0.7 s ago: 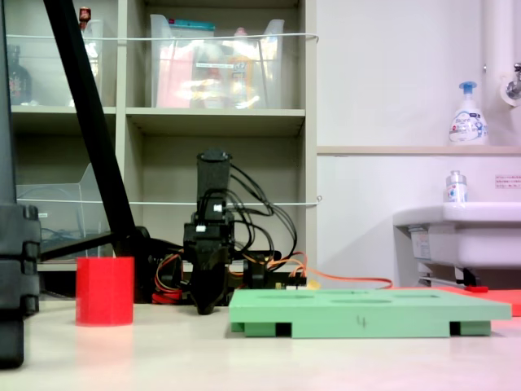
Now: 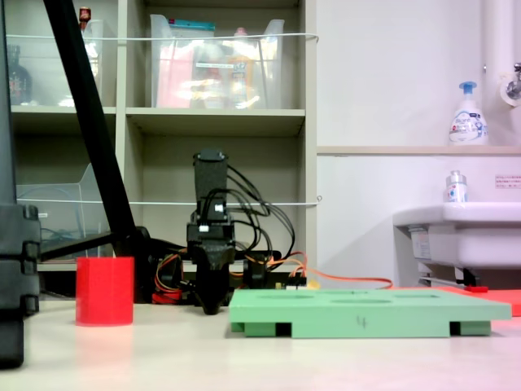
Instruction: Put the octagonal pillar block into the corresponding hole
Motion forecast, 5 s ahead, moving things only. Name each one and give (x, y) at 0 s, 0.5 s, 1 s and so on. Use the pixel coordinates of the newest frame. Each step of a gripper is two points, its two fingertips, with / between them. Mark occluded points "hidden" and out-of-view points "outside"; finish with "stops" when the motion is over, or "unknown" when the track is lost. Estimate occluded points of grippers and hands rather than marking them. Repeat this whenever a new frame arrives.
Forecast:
red octagonal block: (105, 291) (105, 291) (105, 291) (105, 291) (105, 291) (105, 291) (105, 289) (114, 266) (179, 254) (257, 245) (289, 251)
black robot gripper: (208, 314)/(213, 314) (176, 274)/(200, 281) (143, 235)/(186, 248) (101, 218)/(170, 239) (58, 239)/(152, 268) (41, 258)/(139, 288) (63, 270)/(139, 287) (84, 251)/(153, 262) (149, 240)/(216, 249) (225, 233)/(292, 240) (257, 239)/(324, 246)

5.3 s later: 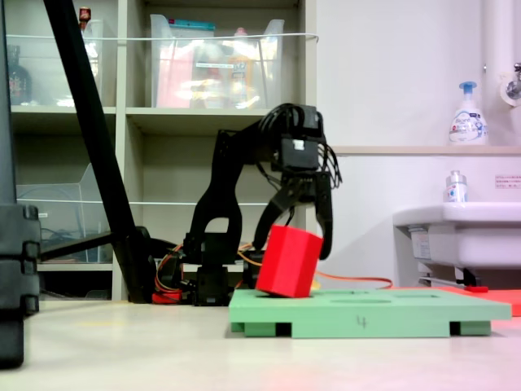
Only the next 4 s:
red octagonal block: (289, 262) (290, 266) (292, 273) (289, 283) (287, 288) stops
black robot gripper: (256, 250)/(323, 259) (259, 252)/(326, 261) (264, 258)/(329, 268) (254, 252)/(330, 271) (240, 226)/(329, 260) (213, 39)/(218, 42) (191, 194)/(198, 196) (196, 306)/(201, 307) (197, 313)/(202, 314)

